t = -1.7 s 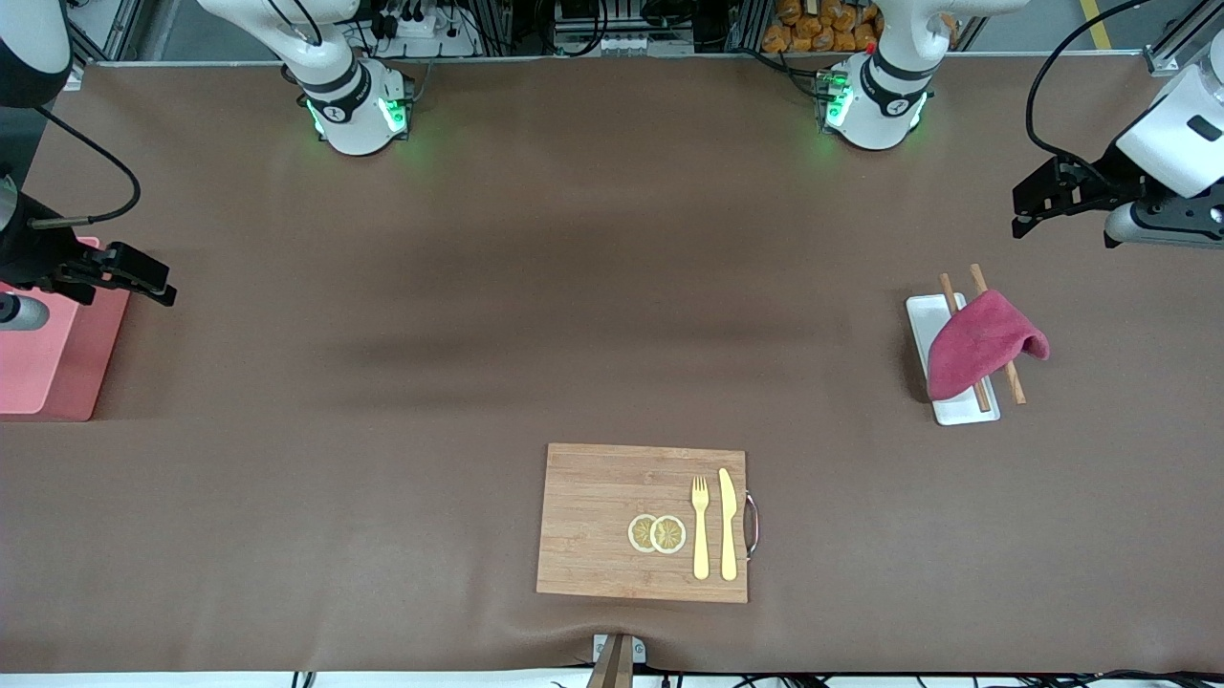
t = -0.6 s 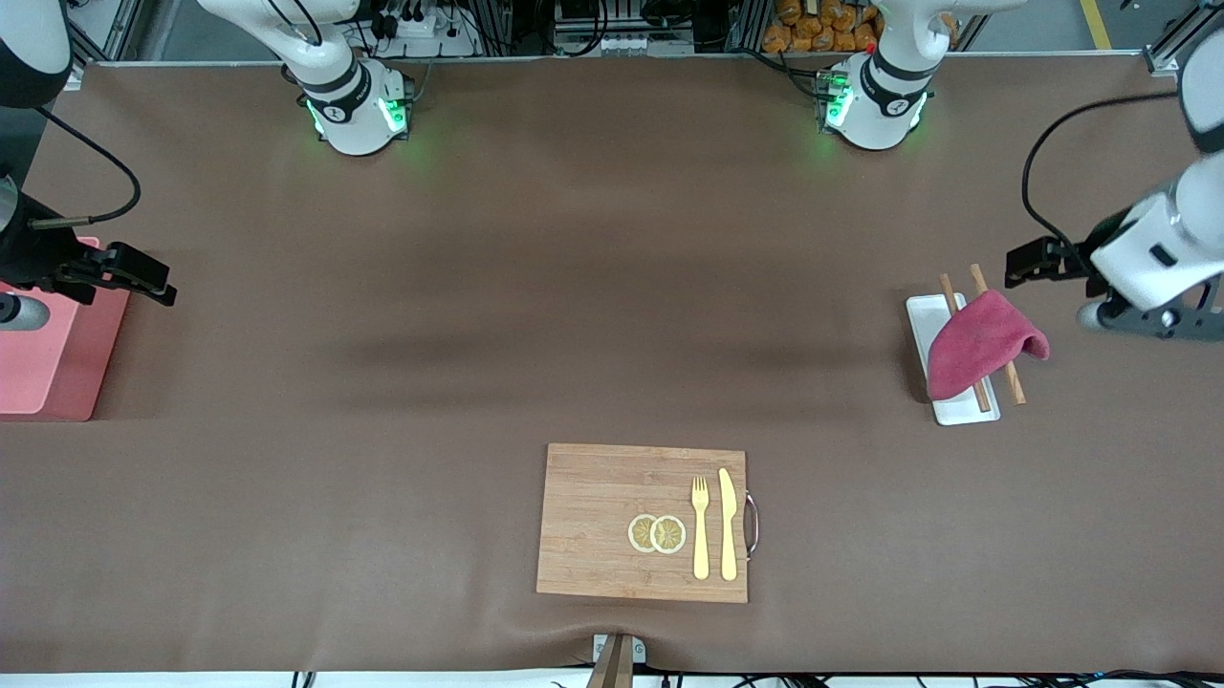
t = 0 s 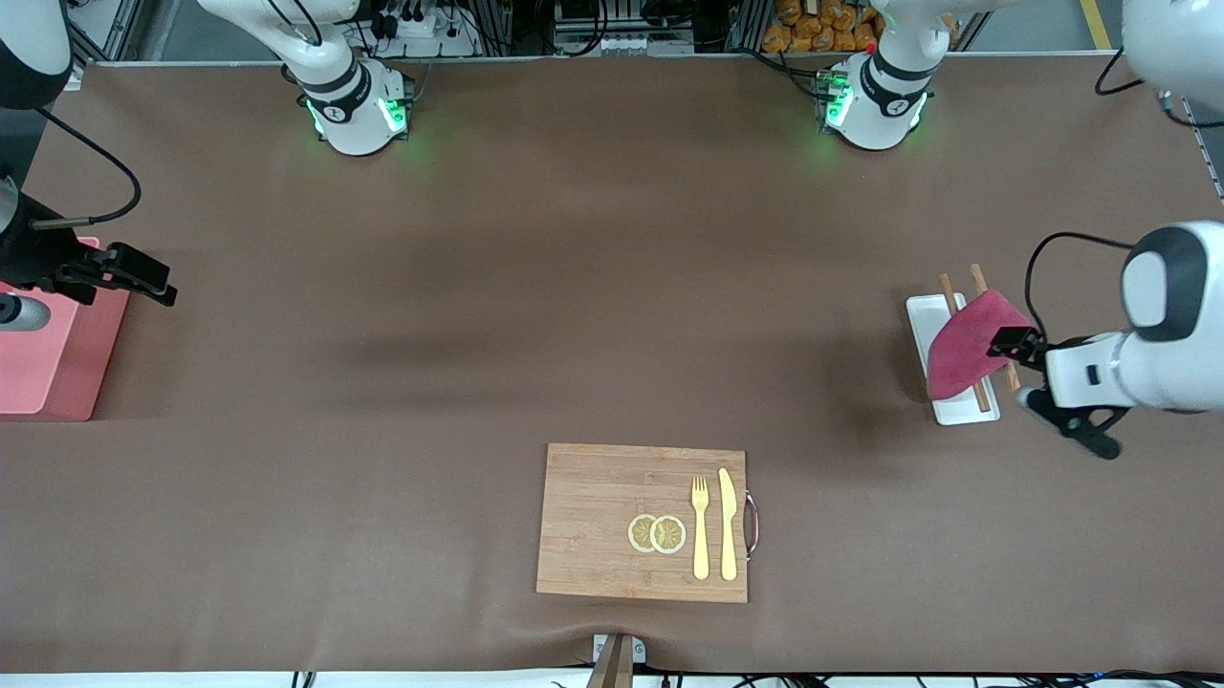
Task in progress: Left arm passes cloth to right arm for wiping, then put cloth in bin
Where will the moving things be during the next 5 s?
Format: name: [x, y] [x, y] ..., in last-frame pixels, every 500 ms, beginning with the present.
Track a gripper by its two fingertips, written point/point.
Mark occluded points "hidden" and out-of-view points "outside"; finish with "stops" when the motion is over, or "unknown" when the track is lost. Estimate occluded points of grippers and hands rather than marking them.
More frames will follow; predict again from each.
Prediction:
dark pink cloth: [981, 344] [981, 344] [981, 344] [981, 344] [979, 343] [974, 340] [977, 341] [980, 342] [875, 340] [740, 336] [601, 311]
robot's left gripper: [993, 352]/[1043, 387] [968, 352]/[1007, 392] [963, 345]/[999, 384] [954, 342]/[988, 380] [960, 348]/[981, 370] [971, 356]/[972, 357] [995, 354]/[996, 355] [1013, 326]/[1014, 327] [896, 310]/[897, 311] [737, 308]/[739, 309] [587, 278]/[589, 278]
robot's right gripper: [95, 297]/[170, 298] [96, 297]/[170, 298] [97, 298]/[171, 299] [97, 298]/[172, 299] [97, 298]/[172, 299] [98, 298]/[172, 300] [98, 299]/[172, 300] [99, 299]/[173, 300] [113, 286]/[184, 288] [213, 241]/[261, 272] [311, 227]/[344, 279]

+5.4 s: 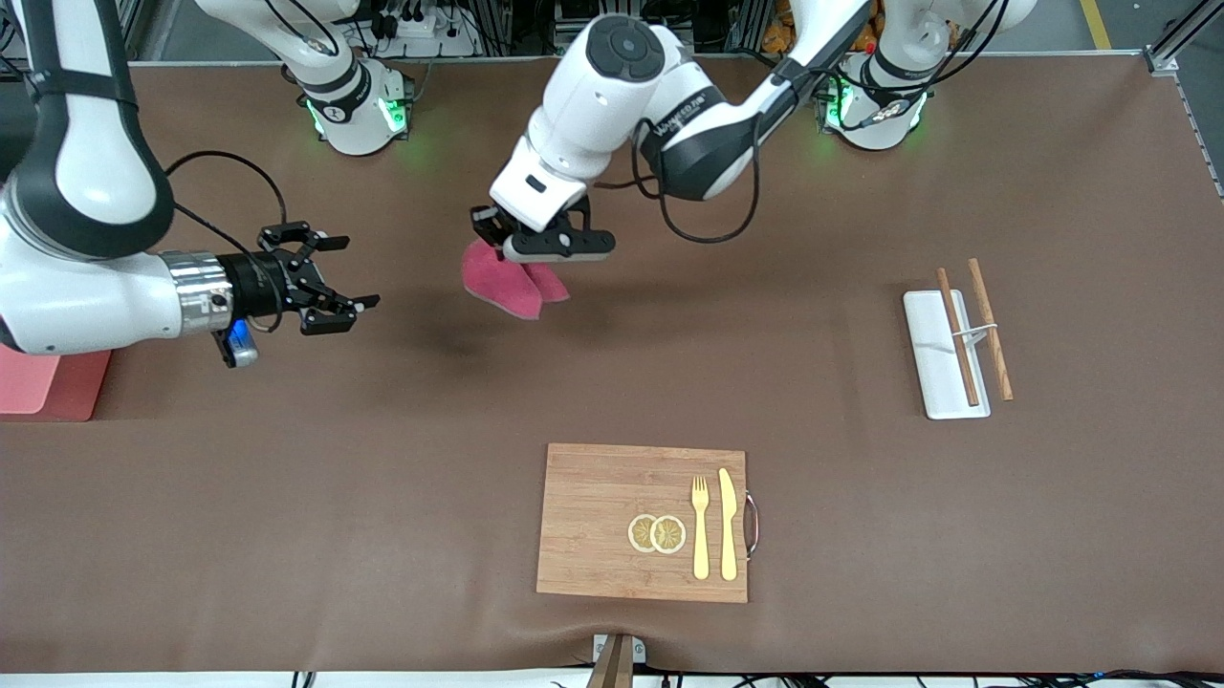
dark pink cloth: [511, 281] [469, 266] [474, 265] [480, 262] [482, 265] [467, 273] [444, 293] [401, 314] [351, 332] [301, 350] [356, 346]
robot's left gripper: [498, 253]/[500, 253] [446, 239]/[447, 239] [438, 247]/[440, 247] [438, 248]/[439, 248] [434, 251]/[441, 251] [450, 282]/[503, 282] [611, 372]/[671, 358] [792, 420]/[851, 402] [914, 371]/[978, 359] [966, 304]/[1035, 301] [985, 273]/[1059, 278]
robot's right gripper: [350, 243]/[377, 297] [391, 237]/[418, 290] [434, 226]/[461, 278] [455, 246]/[465, 266] [459, 254]/[461, 257] [445, 264]/[447, 267] [442, 296]/[444, 297] [278, 336]/[280, 337] [169, 352]/[172, 351] [221, 358]/[224, 357] [392, 347]/[395, 348]

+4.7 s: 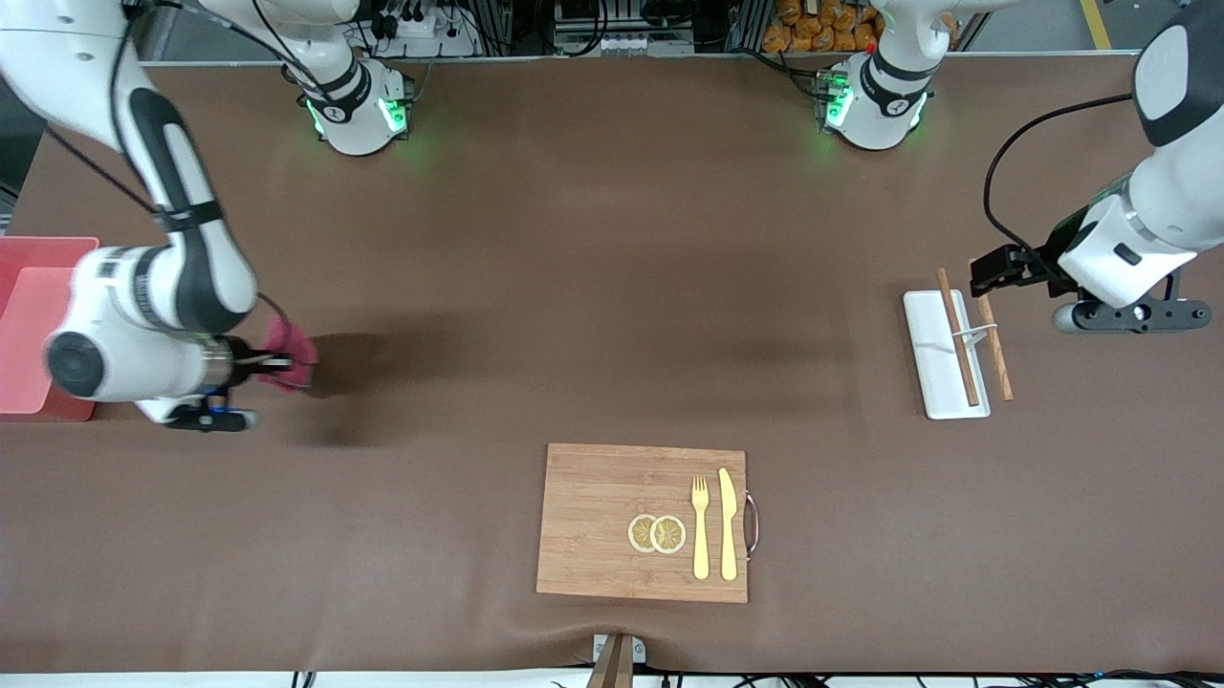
dark pink cloth: [285, 355] [389, 342] [410, 338] [240, 338] [92, 331] [46, 342] [8, 351] [22, 348] stops
robot's left gripper: [975, 292]/[1046, 291] [986, 269]/[1060, 275] [1001, 250]/[1079, 260] stops
robot's right gripper: [278, 359]/[281, 359] [436, 339]/[438, 340] [412, 342]/[415, 343] [250, 354]/[253, 354] [21, 308]/[24, 307] outside outside outside/[11, 336] outside outside/[20, 333] [45, 312]/[114, 308]

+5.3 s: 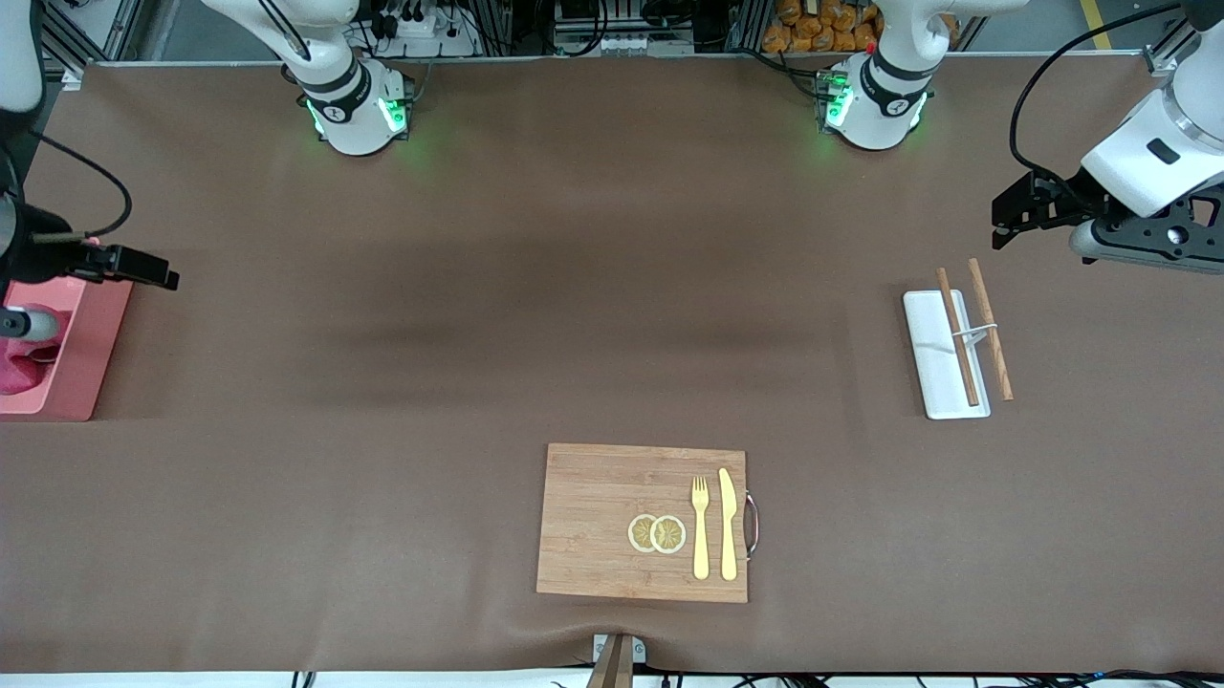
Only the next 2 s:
robot's left gripper: [998, 244]/[1080, 256] [999, 244]/[1081, 256] [1024, 248]/[1105, 250] stops
robot's right gripper: [104, 275]/[172, 281] [69, 250]/[135, 262] [41, 260]/[109, 270] [11, 264]/[86, 271] [7, 264]/[85, 271]

